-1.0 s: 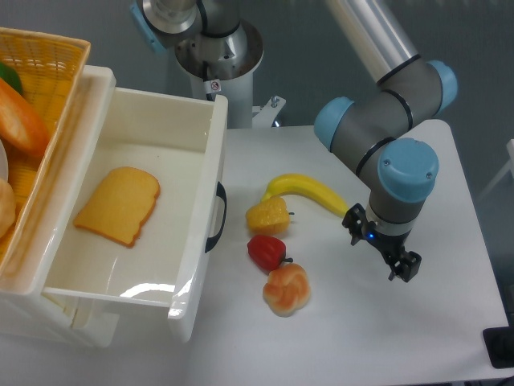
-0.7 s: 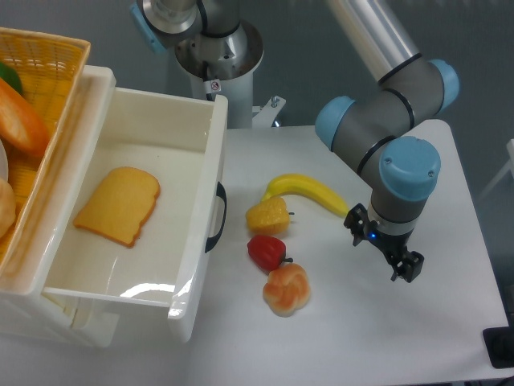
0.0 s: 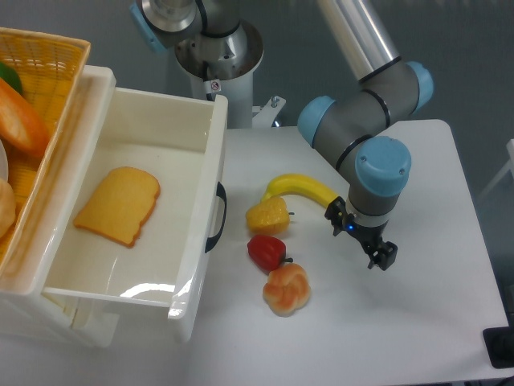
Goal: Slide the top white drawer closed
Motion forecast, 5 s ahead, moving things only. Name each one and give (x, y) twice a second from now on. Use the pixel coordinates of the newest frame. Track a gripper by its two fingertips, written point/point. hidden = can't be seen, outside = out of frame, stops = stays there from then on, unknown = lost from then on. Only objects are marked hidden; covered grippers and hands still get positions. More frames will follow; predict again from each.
top white drawer with black handle: (135, 209) (135, 209) (135, 209) (135, 209) (135, 209) (135, 209) (127, 208) (108, 205) (87, 203) (52, 202) (30, 201)
slice of toast: (118, 206) (118, 206) (118, 206) (118, 206) (118, 206) (118, 206) (112, 205) (95, 202) (77, 199) (55, 199) hidden
gripper: (370, 262)/(338, 232) (359, 263)/(329, 238) (308, 255)/(308, 255) (266, 239)/(266, 239) (235, 247)/(235, 247) (231, 236)/(231, 236) (218, 227)/(218, 227) (206, 219)/(206, 219) (178, 219)/(178, 219) (141, 215)/(141, 215) (121, 220)/(121, 220)

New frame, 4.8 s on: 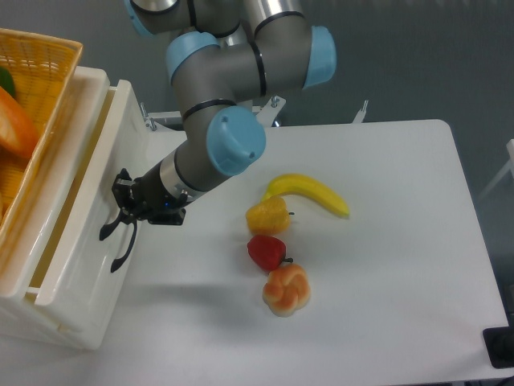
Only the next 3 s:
top white drawer with black handle: (34, 201) (22, 201) (18, 201) (15, 200) (13, 200) stops
white drawer cabinet: (39, 212) (37, 213) (32, 212) (29, 211) (27, 211) stops
yellow wicker basket with food: (22, 138) (21, 139) (16, 139) (12, 138) (10, 138) (7, 137) (6, 137)
gripper: (124, 218)/(124, 218) (115, 219)/(115, 219) (106, 217)/(106, 217) (108, 218)/(108, 218) (99, 215)/(99, 215) (153, 245)/(106, 223) (287, 256)/(237, 241)

